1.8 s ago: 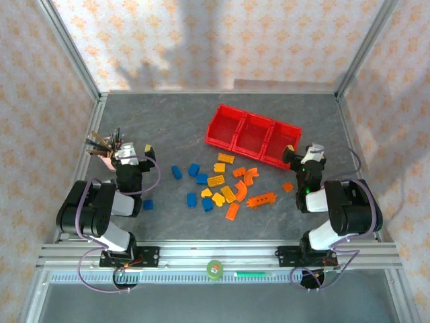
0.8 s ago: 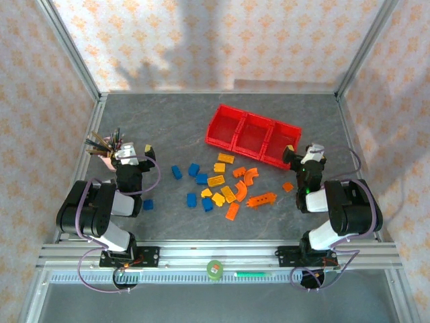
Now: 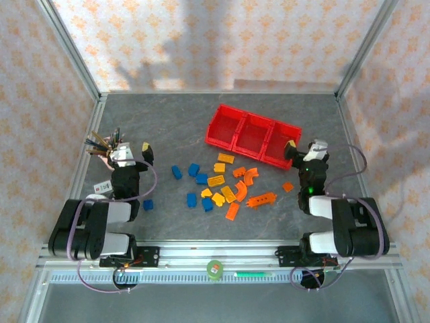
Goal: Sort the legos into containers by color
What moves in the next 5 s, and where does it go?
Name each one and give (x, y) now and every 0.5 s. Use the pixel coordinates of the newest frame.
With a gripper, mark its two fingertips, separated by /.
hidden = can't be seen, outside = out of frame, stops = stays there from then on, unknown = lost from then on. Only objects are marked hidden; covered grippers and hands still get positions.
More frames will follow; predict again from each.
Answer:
robot's left gripper: (119, 148)/(144, 144) (119, 143)/(141, 135) (131, 157)/(147, 147) (154, 168)/(170, 161) (177, 173)/(195, 169) (195, 174)/(215, 174) (197, 176)/(218, 176) (198, 175)/(218, 175) (193, 168)/(214, 168) (182, 161)/(205, 158) (179, 159)/(201, 155)
robot's right gripper: (295, 141)/(318, 147) (300, 136)/(319, 148) (292, 150)/(307, 165) (281, 158)/(299, 172) (285, 171)/(303, 185) (284, 178)/(299, 189) (283, 182)/(294, 190) (287, 185)/(293, 189) (277, 167)/(283, 171) (244, 133)/(251, 135) (225, 118)/(233, 119)

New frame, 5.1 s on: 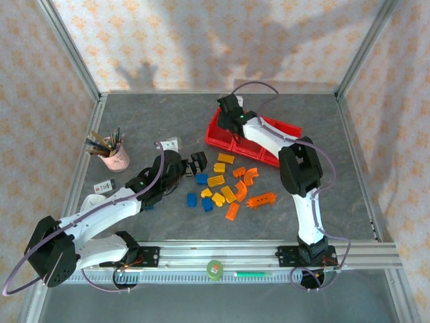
long orange chassis brick: (261, 200) (261, 200) (261, 200) (261, 200) (261, 200) hidden hidden hidden hidden hidden (225, 127)
robot's left gripper: (179, 158)/(201, 155) (184, 160)/(206, 158) (198, 172)/(220, 174) (202, 180)/(223, 182) (202, 179)/(223, 181) (201, 179)/(223, 181) (202, 179)/(223, 181) (199, 176)/(221, 178) (184, 162)/(206, 160) (175, 158)/(197, 154) (177, 158)/(200, 154)
robot's right gripper: (223, 118)/(234, 120) (234, 129)/(251, 132) (248, 172)/(267, 177) (252, 195)/(271, 205) (252, 193)/(267, 203) (254, 192)/(265, 199) (259, 194)/(265, 198) (254, 178)/(260, 180) (232, 137)/(238, 138) (225, 119)/(232, 120) (225, 119)/(238, 121)

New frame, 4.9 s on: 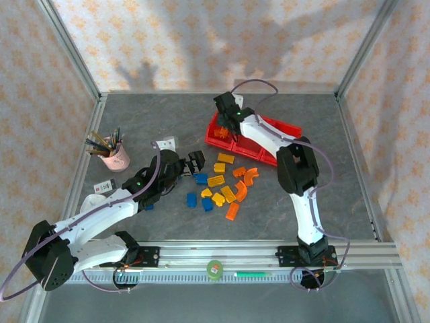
robot's left gripper: (176, 158)/(199, 154) (182, 161)/(204, 158) (192, 177)/(213, 176) (192, 179)/(213, 178) (191, 178)/(212, 177) (191, 178)/(212, 177) (191, 178)/(212, 176) (190, 174)/(212, 173) (179, 159)/(201, 155) stops
robot's right gripper: (223, 117)/(235, 119) (228, 139)/(246, 141) (234, 175)/(255, 177) (238, 184)/(254, 187) (236, 185)/(250, 188) (237, 189)/(249, 190) (242, 191)/(251, 192) (239, 182)/(246, 182) (229, 133)/(236, 134) (224, 116)/(236, 117) (230, 125)/(246, 128)

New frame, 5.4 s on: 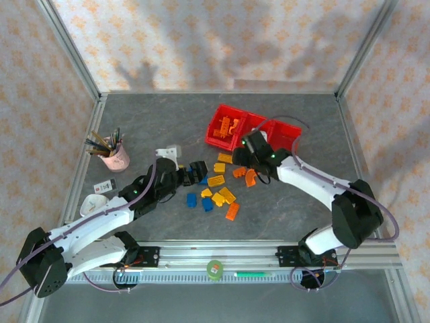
orange arch brick: (251, 176) hidden hidden hidden hidden hidden hidden (226, 135) stops
robot's left gripper: (182, 167)/(203, 164) (192, 175)/(212, 173) (192, 174)/(213, 171) (191, 173)/(212, 170) (191, 173)/(211, 170) (181, 161)/(202, 156) (174, 157)/(196, 152) (176, 158)/(197, 153) (186, 170)/(206, 167) (188, 174)/(209, 171) (189, 173)/(209, 170)
robot's right gripper: (239, 154)/(257, 157) (243, 177)/(261, 179) (245, 179)/(260, 180) (248, 180)/(258, 179) (248, 174)/(256, 174) (228, 139)/(236, 139) (218, 121)/(230, 121) (220, 136)/(237, 136) (234, 168)/(253, 173) (231, 169)/(250, 176) (233, 166)/(246, 172)

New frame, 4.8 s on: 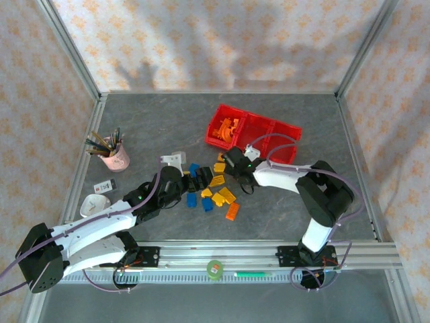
robot's left gripper: (189, 173)/(209, 170) (188, 173)/(209, 170) (188, 172)/(208, 169) (187, 172)/(208, 169) (187, 171)/(207, 168) (187, 171)/(207, 168) (185, 169)/(206, 166) (174, 158)/(195, 152) (176, 158)/(196, 152) (174, 159)/(193, 154) (180, 178)/(201, 176)
robot's right gripper: (232, 166)/(248, 173) (236, 167)/(245, 171) (238, 169)/(244, 171) (238, 160)/(250, 166) (238, 157)/(251, 164) (244, 162)/(252, 166) (239, 161)/(245, 163) (224, 124)/(230, 126) (222, 117)/(235, 120) (223, 151)/(240, 153) (224, 196)/(244, 197)

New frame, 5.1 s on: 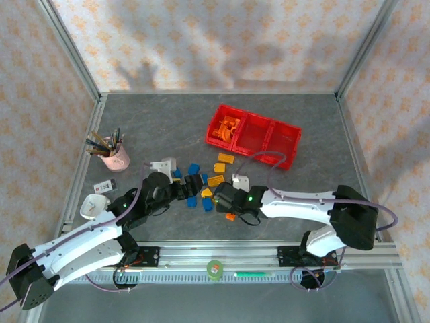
flat rectangular orange brick: (232, 211) hidden hidden hidden hidden hidden hidden (232, 120) stops
robot's left gripper: (179, 180)/(199, 178) (176, 182)/(196, 178) (175, 181)/(195, 178) (175, 181)/(195, 177) (174, 172)/(195, 168) (169, 165)/(190, 159) (172, 163)/(193, 158) (177, 169)/(197, 165) (182, 178)/(202, 175) stops
robot's right gripper: (223, 201)/(242, 202) (226, 207)/(242, 209) (233, 208)/(243, 209) (236, 204)/(244, 205) (236, 157)/(244, 159) (224, 120)/(232, 122) (222, 126)/(236, 128) (226, 169)/(243, 169) (229, 199)/(244, 196) (227, 202)/(241, 198) (224, 196)/(235, 193)

